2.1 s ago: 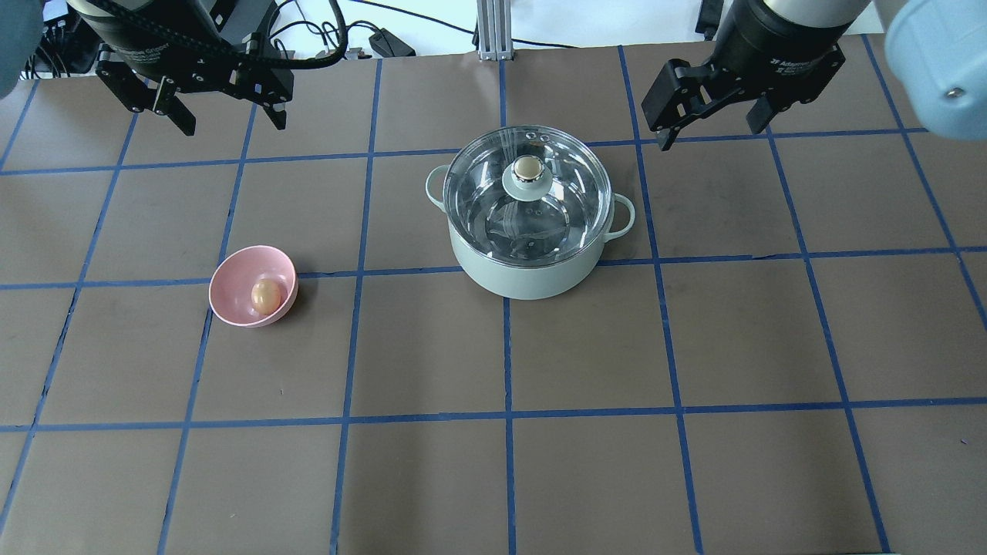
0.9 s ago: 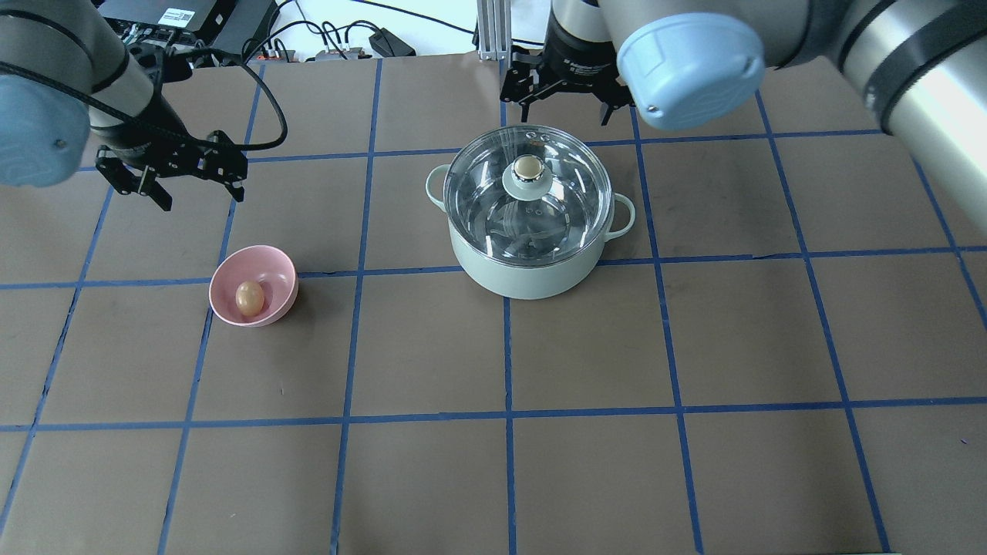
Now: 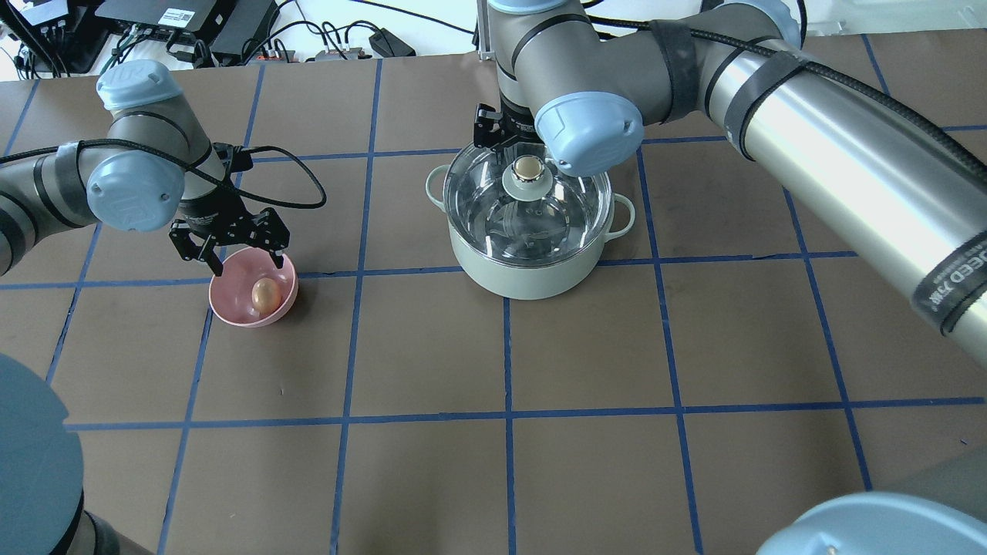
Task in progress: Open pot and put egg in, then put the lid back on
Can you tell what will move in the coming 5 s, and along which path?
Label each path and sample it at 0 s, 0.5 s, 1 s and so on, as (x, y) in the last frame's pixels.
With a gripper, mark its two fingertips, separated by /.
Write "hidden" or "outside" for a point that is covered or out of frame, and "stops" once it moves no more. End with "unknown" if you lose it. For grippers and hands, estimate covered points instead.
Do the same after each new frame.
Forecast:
glass pot lid: (527, 194) (526, 194) (523, 191) (571, 172) (666, 146) (764, 140) (821, 154) (831, 158) stops
brown egg: (265, 294) (263, 294) (260, 295) (258, 297) (259, 297) (258, 295) (248, 272) (280, 206) (356, 198) (439, 202) (521, 205)
robot's left gripper: (224, 272)/(280, 264) (225, 281)/(280, 275) (230, 287)/(284, 282) (235, 291)/(287, 286) (245, 296)/(283, 293) (251, 296)/(278, 293) (236, 276)/(265, 274) (262, 206)/(294, 204) (372, 139)/(404, 132) (483, 156)/(513, 149) (517, 198)/(545, 192)
robot's right gripper: (508, 161)/(570, 167) (513, 169)/(560, 173) (513, 169)/(545, 173) (530, 147)/(564, 150) (653, 116)/(690, 114) (751, 109)/(788, 103) (812, 126)/(847, 118) (826, 130)/(860, 122) stops

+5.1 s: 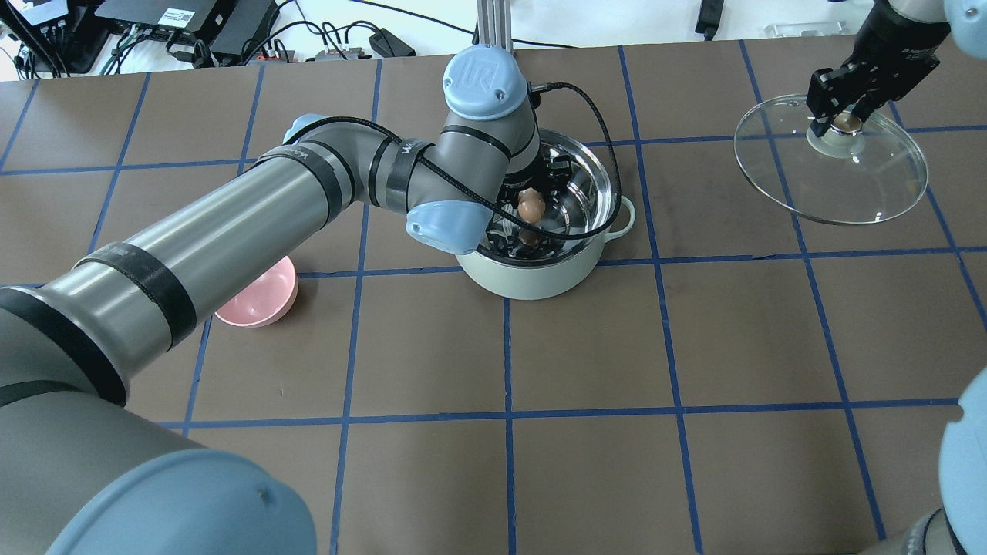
glass pot lid: (831, 159) (831, 159) (832, 157) (814, 146) (724, 135) (635, 148) (583, 172) (535, 194) (533, 195) stops
robot's left gripper: (517, 200)/(545, 195) (515, 211)/(544, 206) (510, 209)/(549, 201) (482, 201)/(545, 189) (393, 205)/(468, 192) (300, 194)/(382, 188) (256, 193)/(338, 188) stops
robot's right gripper: (824, 130)/(859, 123) (824, 130)/(858, 123) (824, 130)/(859, 122) (823, 116)/(860, 110) (723, 100)/(762, 96) (580, 118)/(618, 117) (518, 156)/(552, 156) (523, 170)/(556, 170) (521, 170)/(554, 172) stops

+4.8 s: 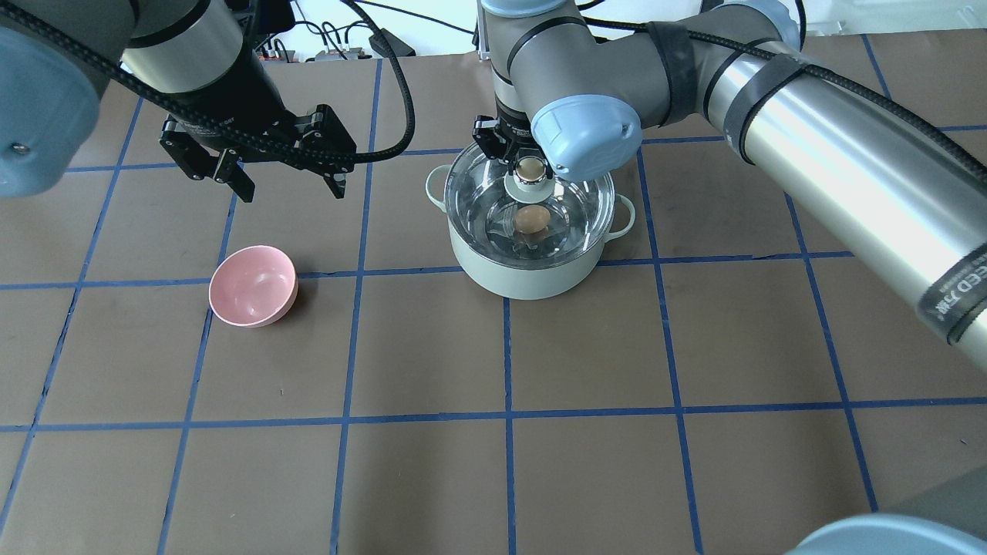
robot's right gripper: (519, 172)/(552, 175) (516, 175)/(548, 178) (518, 172)/(551, 174) (519, 168)/(552, 170) (519, 168)/(551, 171) (519, 169)/(552, 171) (520, 164)/(557, 167) (531, 141)/(576, 145) (630, 108)/(694, 106) (683, 144)/(768, 132) (689, 160)/(772, 147)

